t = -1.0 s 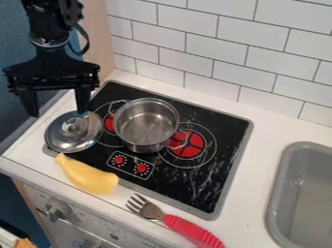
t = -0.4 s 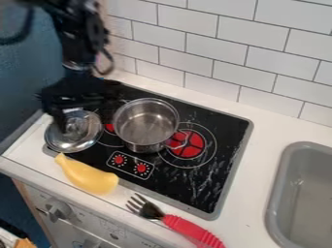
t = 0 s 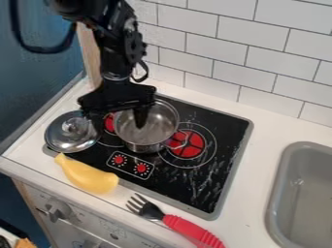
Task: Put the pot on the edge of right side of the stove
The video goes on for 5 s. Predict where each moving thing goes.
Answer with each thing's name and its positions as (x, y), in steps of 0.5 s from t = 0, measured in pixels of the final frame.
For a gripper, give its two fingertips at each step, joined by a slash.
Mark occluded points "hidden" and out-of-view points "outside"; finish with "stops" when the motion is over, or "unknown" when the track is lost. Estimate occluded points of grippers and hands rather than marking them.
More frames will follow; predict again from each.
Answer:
silver metal pot: (146, 125) (146, 125) (150, 124) (155, 122) (163, 105) (190, 112) (209, 132) (227, 160) (246, 167) (245, 169) (244, 170)
black robot gripper: (99, 133)/(140, 127) (103, 140)/(143, 135) (113, 141)/(133, 138) (121, 135)/(131, 133) (128, 113)/(137, 112) (152, 117)/(161, 116) (168, 135)/(177, 136) (188, 160)/(196, 161) (208, 166)/(216, 167) (202, 164)/(227, 172) (193, 149)/(233, 163)

